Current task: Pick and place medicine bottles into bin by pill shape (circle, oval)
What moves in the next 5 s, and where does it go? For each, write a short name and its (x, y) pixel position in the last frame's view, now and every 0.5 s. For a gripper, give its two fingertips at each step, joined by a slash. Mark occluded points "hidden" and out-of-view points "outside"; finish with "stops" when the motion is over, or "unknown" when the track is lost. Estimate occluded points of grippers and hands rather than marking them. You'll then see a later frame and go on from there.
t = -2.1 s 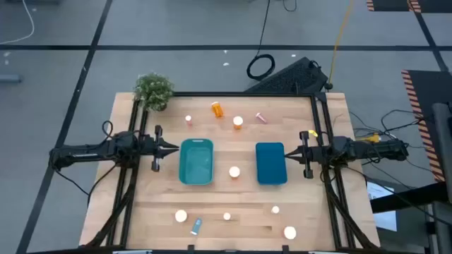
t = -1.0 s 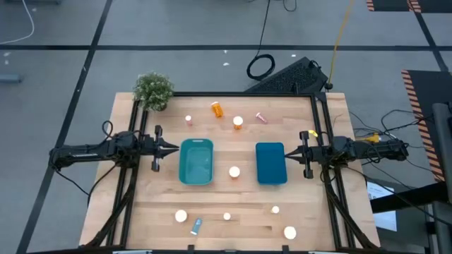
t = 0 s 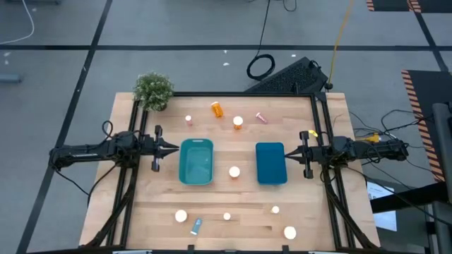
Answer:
robot's left gripper: (179, 148)/(179, 150) (179, 148)/(179, 150) (179, 148)/(179, 150) (179, 148)/(179, 150) (179, 148)/(179, 150) (179, 146)/(179, 148) (175, 143)/(175, 143) (167, 130)/(167, 130) (167, 122)/(167, 122) (172, 120)/(171, 122) (174, 120)/(174, 121)
robot's right gripper: (284, 157)/(284, 157) (284, 157)/(284, 157) (284, 157)/(284, 157) (284, 157)/(284, 157) (284, 157)/(284, 157) (284, 157)/(284, 157) (284, 156)/(284, 156) (284, 156)/(284, 156) (284, 155)/(284, 155) (283, 151)/(283, 151) (285, 143)/(285, 143)

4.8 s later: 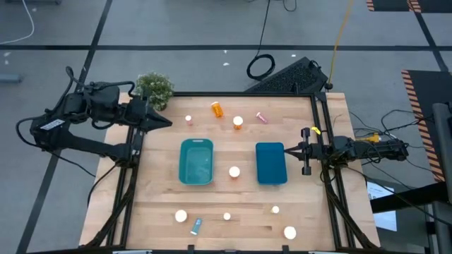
robot's left gripper: (174, 122)/(173, 124) (174, 117)/(174, 118) (182, 118)/(182, 119) (190, 129)/(190, 130) (191, 122)/(192, 123) (186, 120)/(187, 122) (185, 115)/(191, 122) (181, 112)/(191, 118) (185, 111)/(194, 118) stops
robot's right gripper: (284, 151)/(284, 151) (288, 133)/(288, 133) (274, 127)/(274, 127) (266, 127)/(266, 127) (261, 138)/(261, 138) (256, 153)/(256, 153) (257, 150)/(257, 150) stops

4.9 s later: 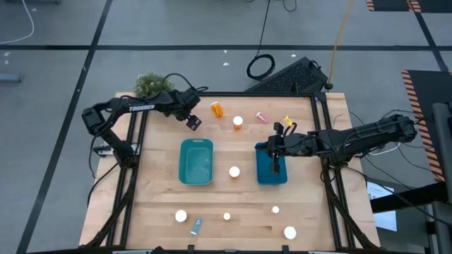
robot's left gripper: (184, 114)/(192, 121) (186, 115)/(192, 120) (187, 116)/(190, 119) (187, 116)/(190, 119) (192, 114)/(195, 119) (199, 134)/(201, 140) (202, 146)/(203, 152) (196, 147)/(197, 152) (193, 146)/(195, 152) (192, 145)/(194, 151) (191, 142)/(195, 151)

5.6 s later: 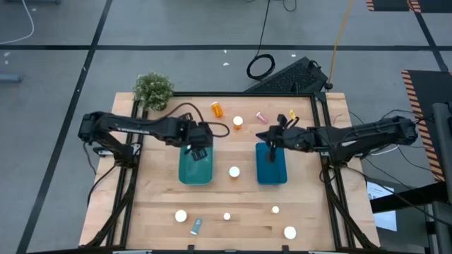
pink medicine bottle with white cap: (261, 118) (261, 118) (261, 118) (261, 118) (261, 118) (261, 118) (261, 119) (260, 122) (254, 131) (249, 141) (247, 145)
robot's left gripper: (198, 130)/(202, 139) (190, 116)/(195, 126) (189, 121)/(194, 131) (190, 122)/(195, 132) (192, 122)/(196, 132) (193, 122)/(197, 132) (197, 120)/(200, 131) (200, 121)/(203, 132) (208, 127)/(210, 138) (227, 131)/(227, 150) (239, 137)/(237, 156)
robot's right gripper: (256, 133)/(256, 133) (259, 118)/(261, 115) (259, 121)/(263, 114) (261, 119)/(266, 112) (260, 122)/(264, 116) (263, 122)/(265, 119) (262, 123)/(264, 120) (259, 122)/(261, 119) (252, 133)/(253, 128) (248, 145)/(248, 141) (248, 147)/(248, 142)

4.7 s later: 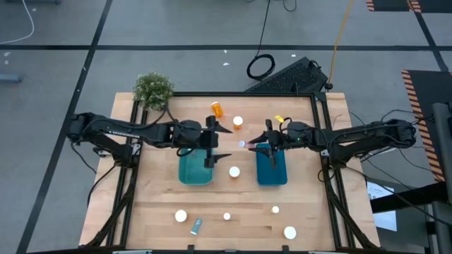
pink medicine bottle with white cap: (247, 145) (247, 144) (247, 142) (247, 141) (247, 142) (246, 142) (232, 142) (206, 144) (202, 148) stops
robot's left gripper: (233, 133)/(232, 154) (240, 135)/(240, 152) (243, 136)/(243, 151) (243, 137)/(243, 148) (243, 138)/(243, 146) (242, 138)/(242, 145) (231, 137)/(231, 144) (205, 140)/(206, 146) (203, 144)/(204, 150) stops
robot's right gripper: (248, 148)/(248, 143) (248, 147)/(248, 142) (248, 145)/(248, 140) (247, 144)/(247, 139) (247, 144)/(247, 139) (247, 144)/(248, 133) (250, 148)/(252, 133) stops

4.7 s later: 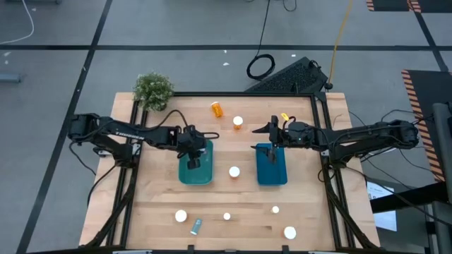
robot's left gripper: (203, 146)/(203, 152) (202, 145)/(203, 152) (204, 144)/(205, 152) (204, 149)/(203, 157) (204, 155)/(199, 162) (207, 157)/(202, 163) (207, 154)/(203, 162) (203, 158)/(207, 165) (200, 159)/(207, 162) (195, 158)/(203, 160) (196, 158)/(204, 159)

